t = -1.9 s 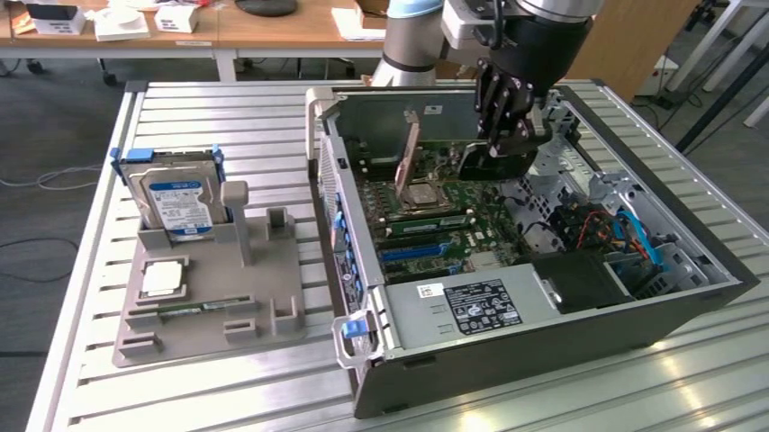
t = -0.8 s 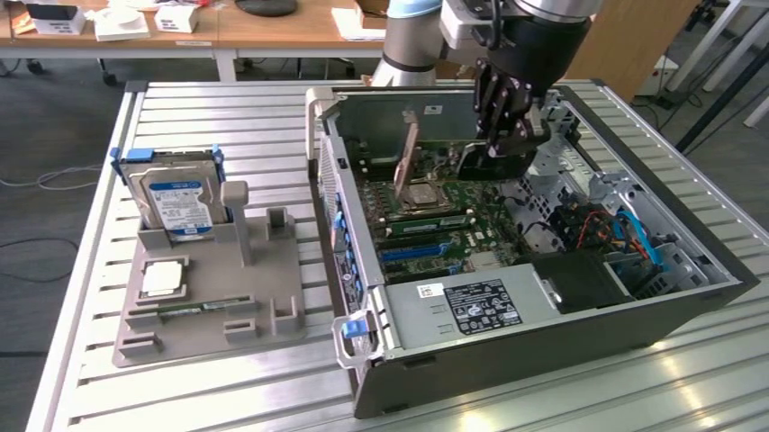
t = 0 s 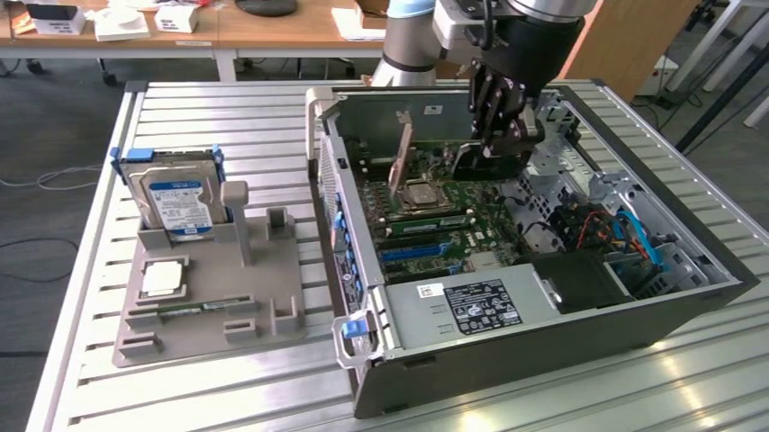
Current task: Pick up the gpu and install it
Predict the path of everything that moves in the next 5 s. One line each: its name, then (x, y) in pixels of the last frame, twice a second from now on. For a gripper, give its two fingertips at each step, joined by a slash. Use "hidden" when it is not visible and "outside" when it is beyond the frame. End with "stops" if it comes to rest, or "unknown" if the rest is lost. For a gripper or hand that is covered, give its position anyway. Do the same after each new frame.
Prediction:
graphics card with metal bracket: (457, 160) (455, 161) (453, 163) (452, 164) (452, 164) (451, 166) (450, 170) (448, 173) (448, 176) stops
gripper: (475, 155)/(480, 165) (472, 157)/(477, 167) (470, 159)/(475, 170) (470, 159)/(475, 170) (470, 160)/(475, 170) (469, 161)/(474, 171) (468, 164)/(473, 174) (466, 168)/(471, 178) (465, 171)/(470, 181) stops

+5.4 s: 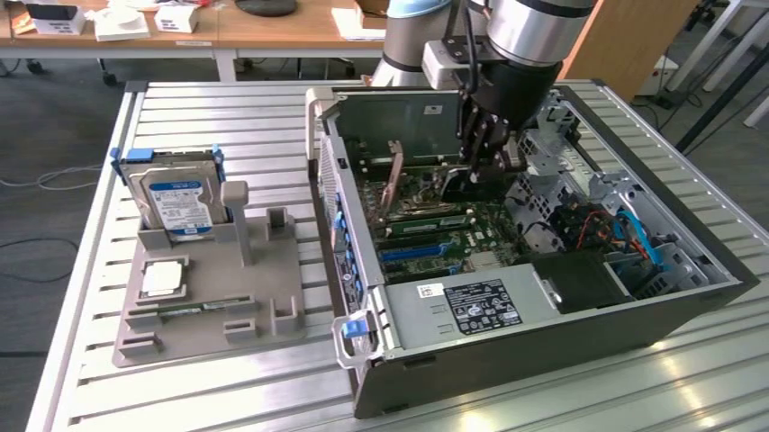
graphics card with metal bracket: (446, 184) (445, 186) (444, 189) (443, 192) (442, 195) (441, 197) (440, 200) (439, 202) (439, 204) stops
gripper: (463, 178)/(467, 188) (462, 180)/(466, 191) (461, 184)/(465, 194) (460, 186)/(464, 197) (458, 190)/(463, 200) (457, 192)/(462, 203) (456, 195)/(461, 205) (455, 197)/(460, 208) (455, 200)/(459, 210) stops

